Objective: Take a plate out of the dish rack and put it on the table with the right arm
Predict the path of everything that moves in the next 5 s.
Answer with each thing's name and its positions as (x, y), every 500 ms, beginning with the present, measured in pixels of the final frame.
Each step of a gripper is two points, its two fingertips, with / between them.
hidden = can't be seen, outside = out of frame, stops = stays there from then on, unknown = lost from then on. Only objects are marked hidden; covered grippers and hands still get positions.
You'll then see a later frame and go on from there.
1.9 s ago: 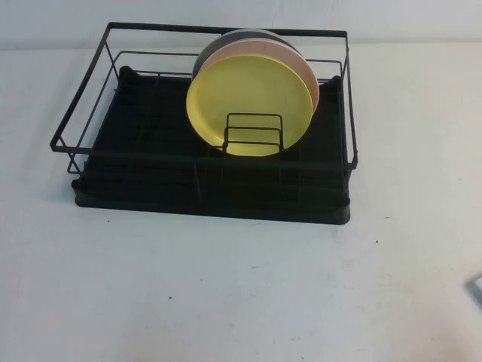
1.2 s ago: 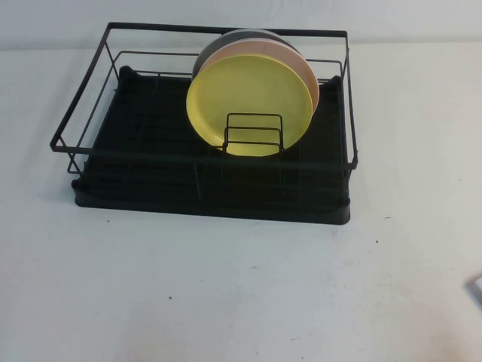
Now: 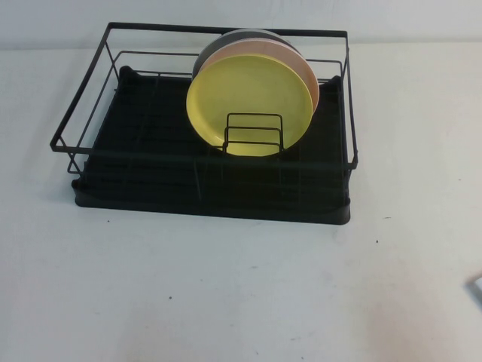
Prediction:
yellow plate: (249, 105) (249, 105) (249, 105) (249, 105) (249, 105) (249, 105) (249, 105) (249, 104) (249, 101) (243, 62) (281, 23)
robot's right gripper: outside (444, 154)/(444, 154) (339, 58)/(340, 57) (273, 76)/(284, 63) (273, 84)/(283, 70) (266, 50)/(275, 34) (269, 73)/(279, 58) (271, 75)/(278, 64) (274, 71)/(278, 66) (279, 19)/(282, 13) outside

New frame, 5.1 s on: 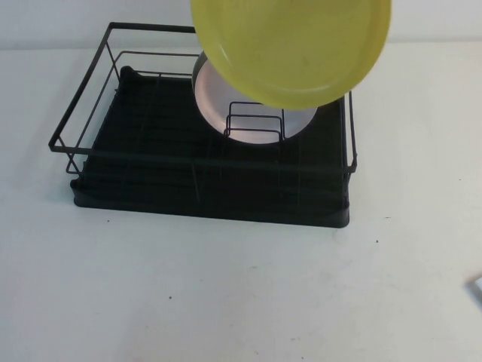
yellow plate: (291, 17) (279, 209) (252, 263) (242, 260) (240, 260) (236, 268) (234, 272) stops
robot's right gripper: outside (337, 194)/(343, 193) (301, 252)/(306, 253) (289, 255)/(294, 257) (289, 256)/(299, 260) (294, 243)/(314, 249) (310, 221)/(311, 220) (368, 295)/(368, 295) outside outside outside

